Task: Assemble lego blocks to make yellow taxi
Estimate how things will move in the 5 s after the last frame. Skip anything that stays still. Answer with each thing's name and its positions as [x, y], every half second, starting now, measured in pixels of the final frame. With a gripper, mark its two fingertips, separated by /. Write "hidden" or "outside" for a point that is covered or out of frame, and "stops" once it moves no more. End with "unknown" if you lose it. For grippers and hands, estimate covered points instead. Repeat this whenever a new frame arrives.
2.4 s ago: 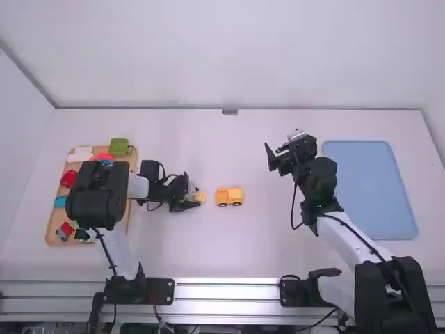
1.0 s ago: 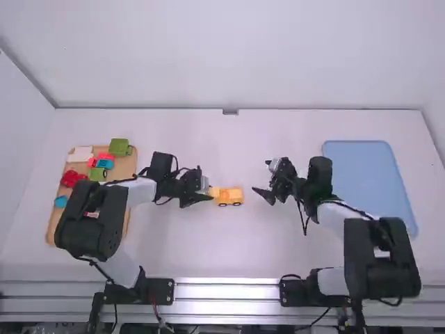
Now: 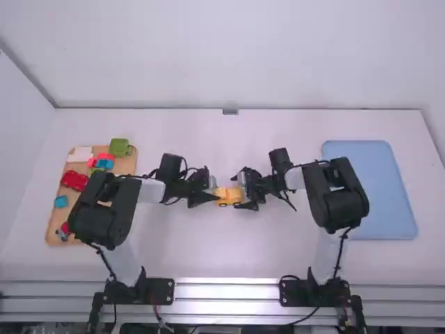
robot's left gripper: [219, 189]/[220, 197] [219, 189]/[220, 197] [221, 191]/[221, 198] [219, 192]/[220, 199] [221, 194]/[222, 201] [222, 196]/[222, 203] [222, 194]/[223, 201] [222, 191]/[223, 206] [220, 189]/[221, 205] [222, 191]/[222, 191] [224, 196]/[224, 196]
robot's right gripper: [234, 205]/[231, 179] [229, 208]/[228, 184] [227, 204]/[226, 191] [228, 207]/[226, 193] stops

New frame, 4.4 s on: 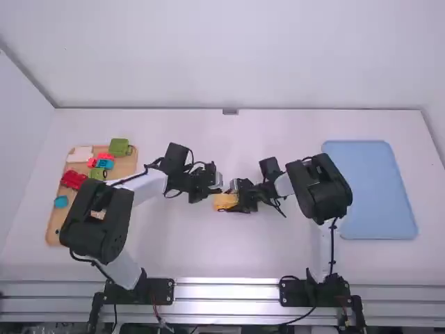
yellow wheeled car base: [227, 202] [227, 202] [227, 202] [229, 202] [229, 198] [230, 194] [231, 191] stops
small yellow lego block: [219, 200] [220, 201] [220, 202] [221, 201] [221, 196] [222, 192] [224, 188] [225, 184] stops
robot's left gripper: [221, 191]/[221, 191] [224, 196]/[224, 196] [225, 201]/[225, 201] [227, 200]/[227, 200] [219, 187]/[219, 187] [204, 170]/[205, 174] [202, 159]/[206, 185] [183, 153]/[193, 175] [124, 159]/[149, 156] [95, 181]/[124, 168] [68, 181]/[96, 166]
robot's right gripper: [226, 209]/[225, 195] [227, 209]/[225, 195] [227, 209]/[225, 195] [228, 208]/[226, 194] [227, 205]/[226, 190] [231, 198]/[231, 184] [230, 198]/[230, 178] [244, 193]/[247, 168] [260, 171]/[270, 145] [253, 164]/[263, 138] [250, 165]/[261, 138]

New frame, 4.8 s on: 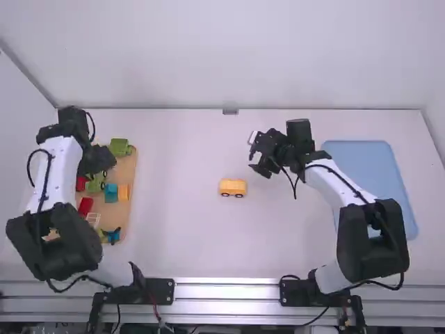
yellow lego roof block: [124, 193] [124, 193] [124, 193] [124, 193] [124, 193] [123, 195] [124, 188] hidden [210, 192] stops
robot's left gripper: [76, 182]/[106, 167] [88, 175]/[110, 166] [112, 182]/[129, 179] [115, 191]/[127, 189] [118, 192]/[128, 190] [118, 192]/[129, 190] [120, 193]/[128, 192] [149, 171]/[155, 174] [198, 177]/[200, 186] [201, 173]/[203, 193] [206, 162]/[209, 187]

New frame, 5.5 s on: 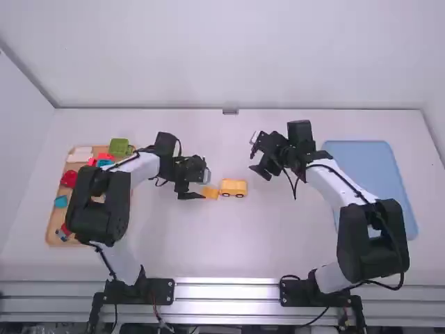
yellow lego roof block: [211, 193] [211, 193] [211, 193] [211, 191] [210, 185] [209, 179] [216, 178] [224, 181] [225, 181] stops
robot's left gripper: [208, 171]/[205, 197] [210, 177]/[207, 202] [210, 185]/[208, 201] [210, 190]/[210, 197] [201, 191]/[201, 198] [203, 178]/[203, 186] [214, 175]/[214, 183] [221, 174]/[221, 182] [222, 177]/[222, 185] [223, 179]/[223, 186] [226, 177]/[226, 184]
robot's right gripper: [250, 166]/[262, 141] [249, 167]/[260, 142] [248, 167]/[260, 142] [248, 168]/[260, 143] [250, 170]/[261, 145] [239, 190]/[242, 165] [235, 197]/[237, 173] [230, 200]/[233, 176] [232, 198]/[235, 176] [232, 194]/[233, 181] [232, 195]/[233, 181]

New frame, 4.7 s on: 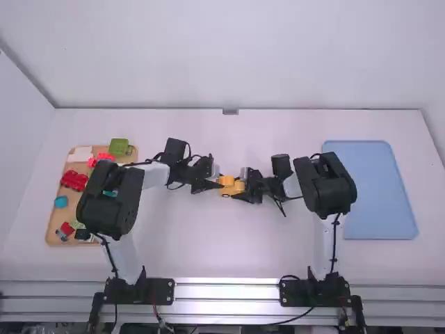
yellow lego roof block: [226, 181] [229, 182] [229, 182] [230, 183] [233, 186] [234, 187] [235, 189] stops
robot's left gripper: [224, 178]/[224, 185] [227, 179]/[228, 186] [228, 179]/[228, 186] [228, 179]/[228, 186] [232, 183]/[232, 191] [232, 185]/[232, 192] [234, 185]/[233, 193] stops

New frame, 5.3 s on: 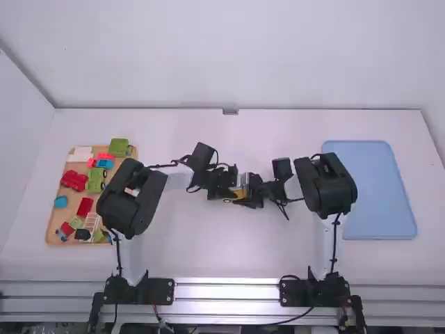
yellow wheeled car base: [234, 193] [234, 189] [233, 184] [264, 162] [332, 154] [350, 165] [354, 180] hidden hidden hidden hidden
small yellow lego block: hidden hidden [225, 180] [257, 159] [326, 150] hidden hidden hidden hidden hidden hidden
yellow lego roof block: [236, 191] [234, 185] [233, 179] [264, 157] [333, 150] [353, 162] [358, 177] hidden hidden hidden hidden
robot's left gripper: [237, 187]/[237, 196] [227, 184]/[227, 194] [195, 164]/[200, 187] [171, 157]/[186, 174] [170, 153]/[185, 170] [169, 152]/[185, 169] [162, 158]/[181, 170] [146, 129]/[175, 141] [130, 122]/[161, 129] [123, 130]/[146, 131] [130, 161]/[141, 162]
robot's right gripper: [233, 200]/[233, 186] [233, 200]/[233, 186] [232, 193]/[233, 179] [258, 168]/[264, 157] [328, 160]/[342, 154] [351, 174]/[367, 175] [348, 171]/[376, 175] [313, 146]/[345, 135] [295, 147]/[321, 128] [309, 161]/[330, 153] [311, 186]/[321, 185]

